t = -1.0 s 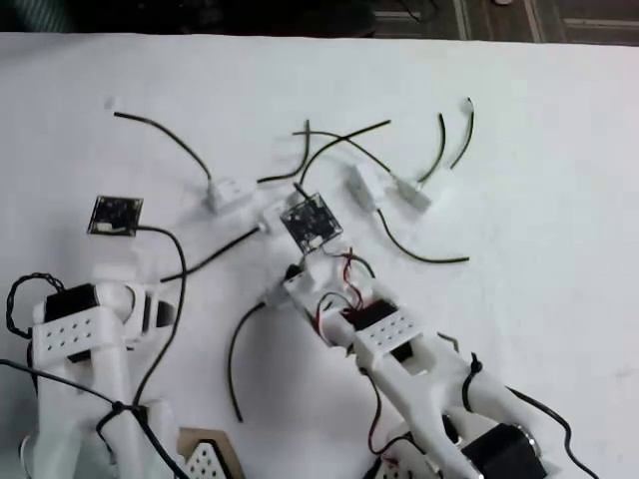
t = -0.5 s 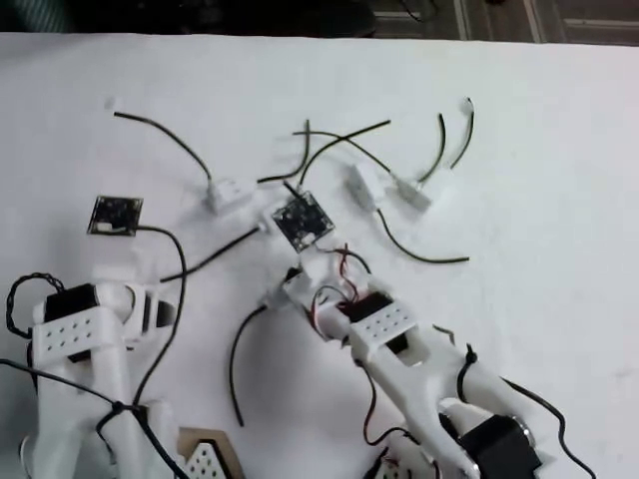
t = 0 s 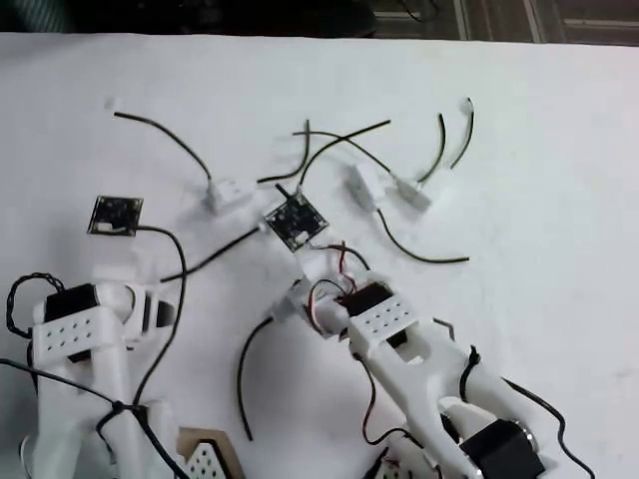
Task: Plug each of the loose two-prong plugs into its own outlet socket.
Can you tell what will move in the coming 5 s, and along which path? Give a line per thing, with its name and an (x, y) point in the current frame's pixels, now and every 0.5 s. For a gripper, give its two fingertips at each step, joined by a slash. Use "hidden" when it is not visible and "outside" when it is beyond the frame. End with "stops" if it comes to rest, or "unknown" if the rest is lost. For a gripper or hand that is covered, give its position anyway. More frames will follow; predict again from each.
white outlet socket with black wire: (292, 303) (294, 304) (291, 306) (289, 309) (309, 277) (334, 236) stops
left gripper: (163, 313)/(128, 309) (163, 313)/(128, 309) (163, 313)/(128, 309) (163, 313)/(128, 309) (163, 313)/(128, 309) (163, 313)/(128, 309) (155, 307)/(130, 302) (153, 303)/(136, 301) (163, 310)/(150, 307) (174, 320)/(162, 316) (177, 327)/(165, 323)
right gripper: (297, 282)/(310, 274) (299, 283)/(311, 276) (298, 290)/(311, 281) (298, 295)/(311, 286) (319, 261)/(337, 252) (343, 218)/(369, 209) (361, 280)/(377, 275) (354, 292)/(367, 288) (359, 313)/(372, 309) (367, 332)/(379, 328) (371, 333)/(383, 329)

